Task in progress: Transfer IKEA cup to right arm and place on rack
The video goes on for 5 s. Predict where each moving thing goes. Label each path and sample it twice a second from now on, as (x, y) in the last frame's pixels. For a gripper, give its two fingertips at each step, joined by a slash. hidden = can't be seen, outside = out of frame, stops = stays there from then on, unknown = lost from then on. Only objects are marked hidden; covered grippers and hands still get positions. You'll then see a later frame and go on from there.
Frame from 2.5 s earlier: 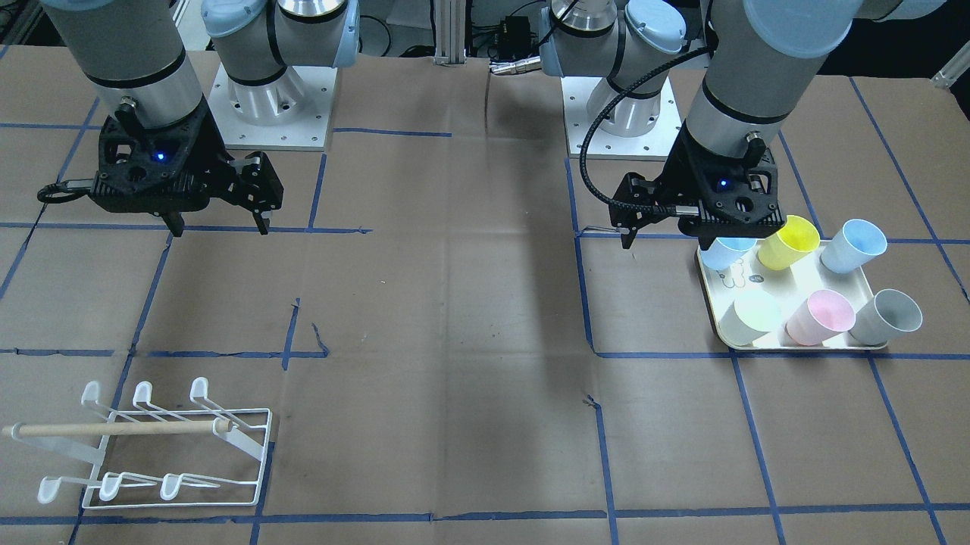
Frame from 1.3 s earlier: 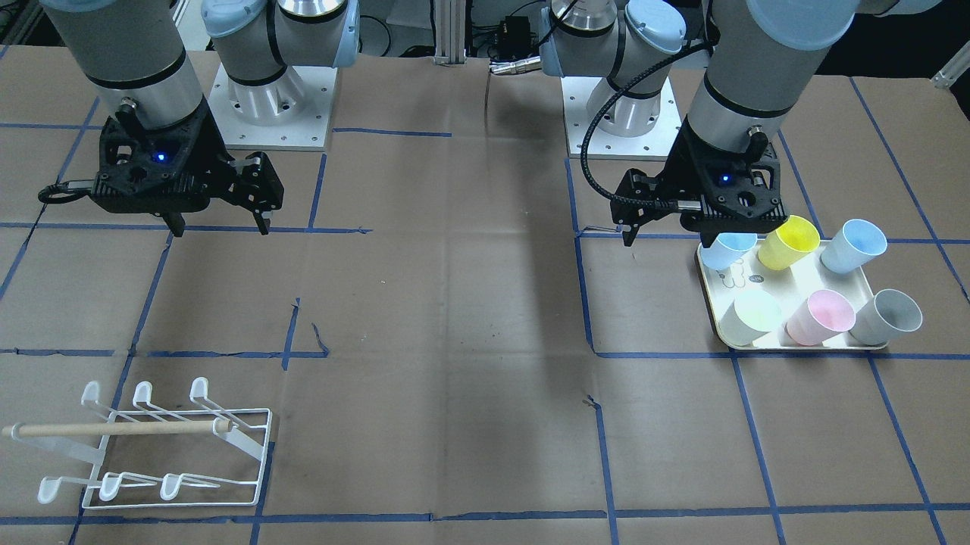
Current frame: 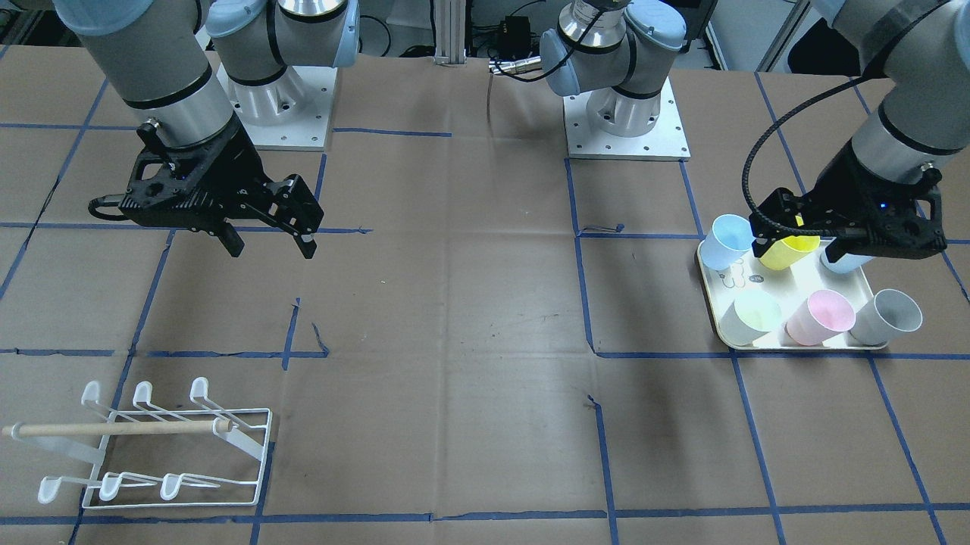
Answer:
white cup: (747, 318) (747, 318) (747, 318) (747, 318) (747, 318) (747, 318) (755, 316) (776, 311) (798, 305) (778, 346) (705, 387)
robot's left gripper: (825, 257)/(758, 253) (840, 270)/(775, 266) (809, 302)/(749, 298) (769, 304)/(715, 300) (755, 308)/(703, 305) (761, 310)/(717, 309) (748, 314)/(744, 314) (784, 295)/(782, 295) (797, 276)/(796, 276) (766, 332)/(765, 332) (684, 370)/(683, 369)
robot's right gripper: (311, 253)/(246, 252) (342, 273)/(299, 260) (372, 277)/(343, 264) (389, 251)/(361, 266) (394, 250)/(365, 267) (395, 253)/(366, 270) (403, 252)/(375, 270) (404, 252)/(376, 270) (403, 252)/(376, 270) (399, 254)/(372, 271) (373, 257)/(353, 273)

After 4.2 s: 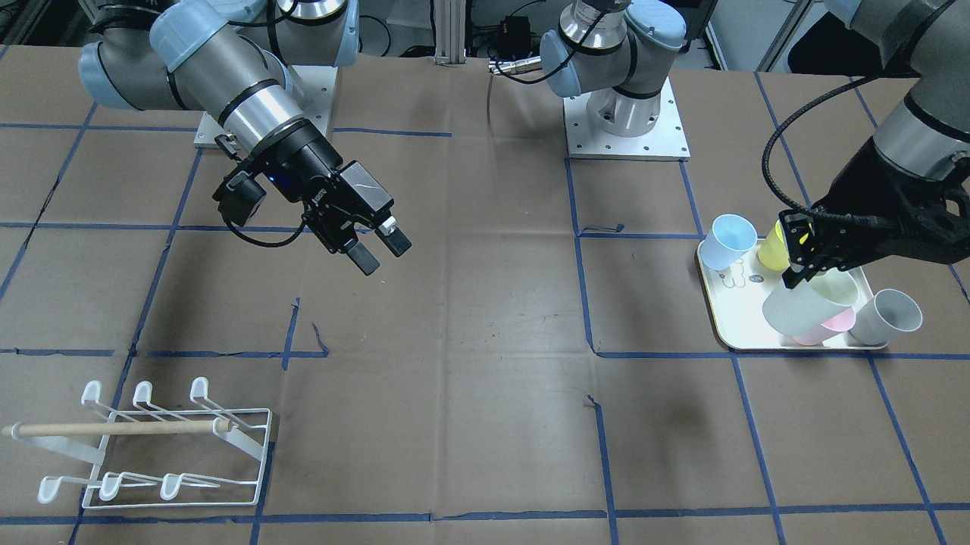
white cup: (808, 303) (752, 386) (657, 376) (557, 353) (486, 335) (477, 329) (468, 323) stops
robot's left gripper: (783, 296)/(782, 295) (737, 360)/(735, 359) (632, 363)/(630, 362) (531, 330)/(530, 329) (483, 302)/(482, 301) (471, 294)/(470, 292) stops
robot's right gripper: (402, 252)/(375, 270) (389, 255)/(365, 271) (364, 258)/(345, 275) (352, 266)/(334, 281) (351, 266)/(335, 280) (352, 275)/(347, 279) (390, 280)/(383, 278) (419, 283)/(411, 277) (443, 297)/(432, 289) (454, 316)/(442, 306) (459, 333)/(446, 320)

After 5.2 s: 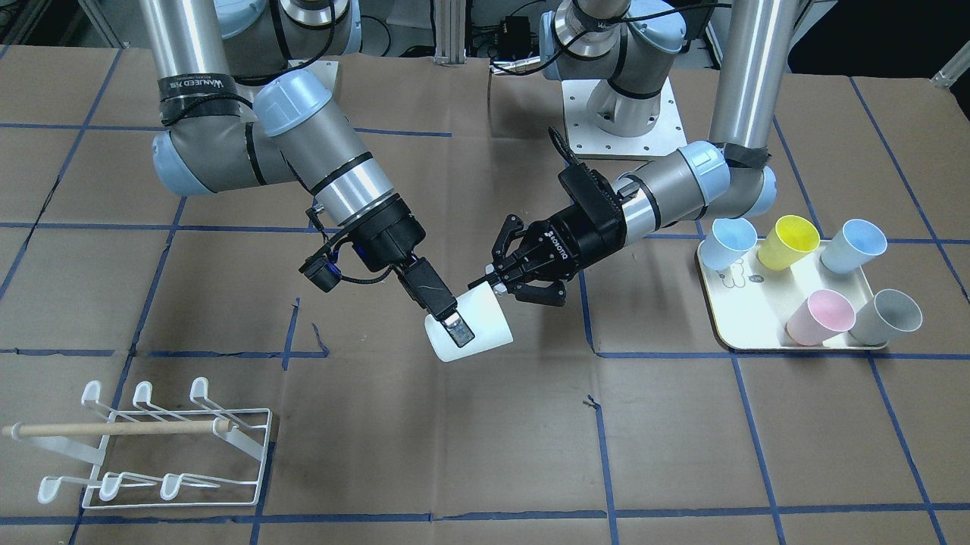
white cup: (468, 324) (469, 324) (471, 324) (471, 324) (465, 330) (444, 348) (357, 379) (264, 411) (188, 448) (143, 494) (136, 500)
robot's left gripper: (470, 295)/(470, 294) (470, 295)/(470, 294) (471, 295)/(470, 294) (474, 301)/(467, 289) (506, 321)/(474, 269) (579, 346)/(533, 290) (656, 416)/(592, 376) (707, 422)/(637, 409) (707, 356)/(639, 360) (700, 278)/(631, 281) (695, 223)/(628, 224)
robot's right gripper: (465, 339)/(451, 326) (469, 342)/(455, 330) (471, 345)/(460, 335) (471, 346)/(460, 335) (470, 347)/(459, 336) (449, 368)/(438, 357) (368, 402)/(346, 399) (265, 432)/(220, 433) (176, 481)/(116, 480) (152, 522)/(81, 524) (158, 513)/(93, 513)

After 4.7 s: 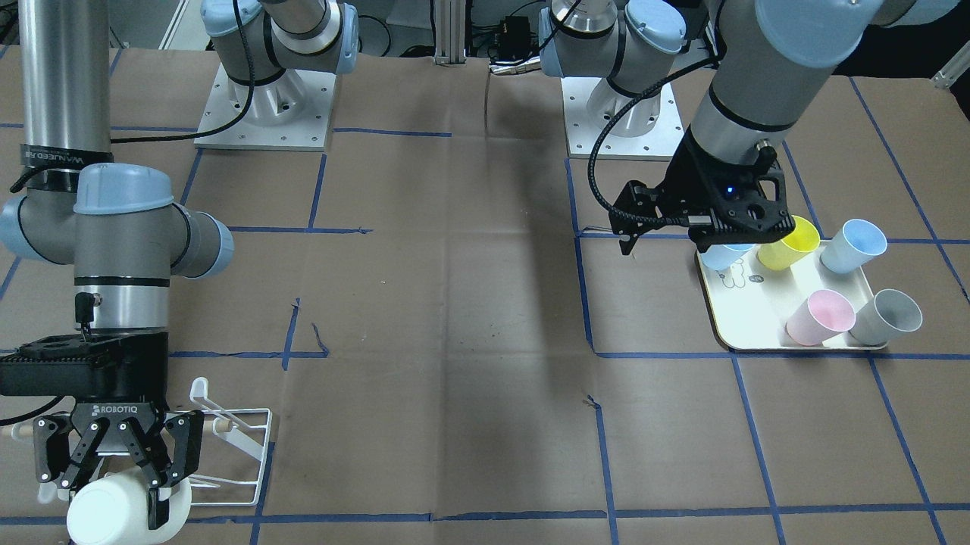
white cup: (129, 509) (140, 497) (150, 485) (179, 486) stops
light blue cup: (727, 242) (727, 242) (727, 242) (727, 242) (727, 242) (728, 243) (730, 245) (738, 247) (766, 251) (796, 283) (809, 340)
robot's left gripper: (696, 252)/(627, 254) (707, 213)/(641, 216) (768, 194)/(708, 196) (775, 199)/(719, 200) (753, 217)/(701, 218) (743, 227)/(696, 227) (733, 234)/(696, 234) (717, 238)/(714, 238) (743, 240)/(742, 240) (813, 240)/(811, 240) (838, 293)/(836, 293)
robot's right gripper: (152, 524)/(82, 525) (162, 509)/(98, 508) (172, 498)/(112, 496) (185, 490)/(105, 488) (185, 492)/(103, 491) (194, 510)/(108, 514) (261, 495)/(171, 512) (326, 426)/(261, 439) (336, 379)/(313, 385) (347, 347)/(339, 356) (358, 337)/(350, 348)

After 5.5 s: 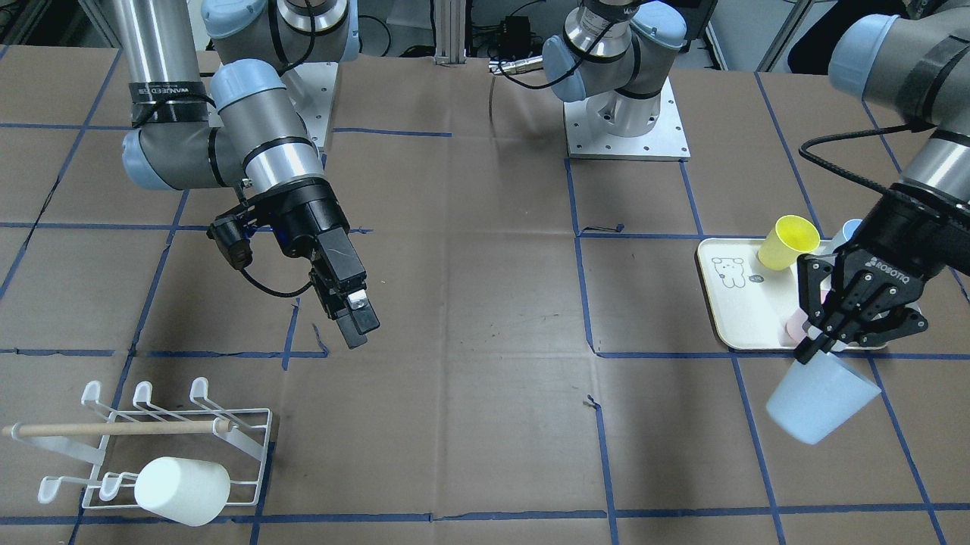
light blue cup: (821, 398) (729, 376) (637, 353) (545, 331) (518, 321) stops
robot's left gripper: (801, 363)/(799, 362) (709, 378)/(707, 376) (616, 343)/(615, 342) (538, 302)/(537, 300) (517, 293)/(517, 291) stops
robot's right gripper: (368, 331)/(359, 344) (366, 331)/(357, 344) (366, 334)/(357, 346) (378, 327)/(369, 339) (386, 324)/(386, 332) (401, 331)/(399, 335) (437, 322)/(434, 324) (459, 319)/(455, 321) (470, 322)/(466, 322) (497, 332)/(490, 330) (505, 335)/(498, 334)

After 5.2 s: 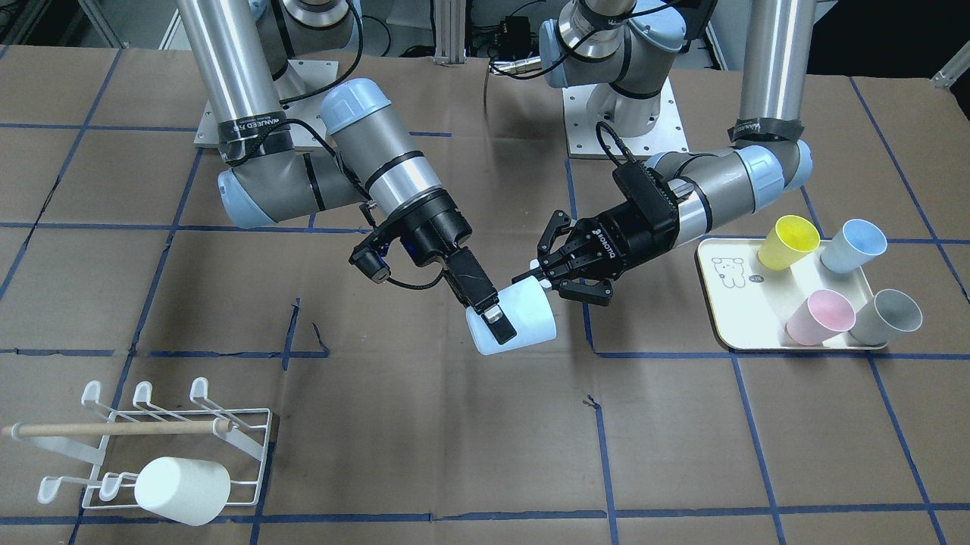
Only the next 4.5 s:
light blue cup: (512, 316) (512, 316) (512, 316) (512, 315) (493, 325) (435, 354) (376, 384) (285, 418) (184, 452) (83, 487)
robot's left gripper: (513, 289)/(513, 288) (515, 290)/(512, 285) (523, 300)/(508, 272) (548, 312)/(517, 259) (607, 329)/(562, 269) (696, 403)/(628, 347) (737, 449)/(659, 418) (708, 364)/(633, 358) (692, 224)/(619, 222) (681, 202)/(612, 200)
robot's right gripper: (506, 337)/(500, 336) (508, 339)/(501, 338) (508, 340)/(502, 339) (508, 340)/(502, 339) (510, 339)/(504, 338) (489, 355)/(482, 354) (390, 402)/(371, 409) (322, 425)/(286, 442) (220, 461)/(166, 484) (107, 495)/(39, 518)

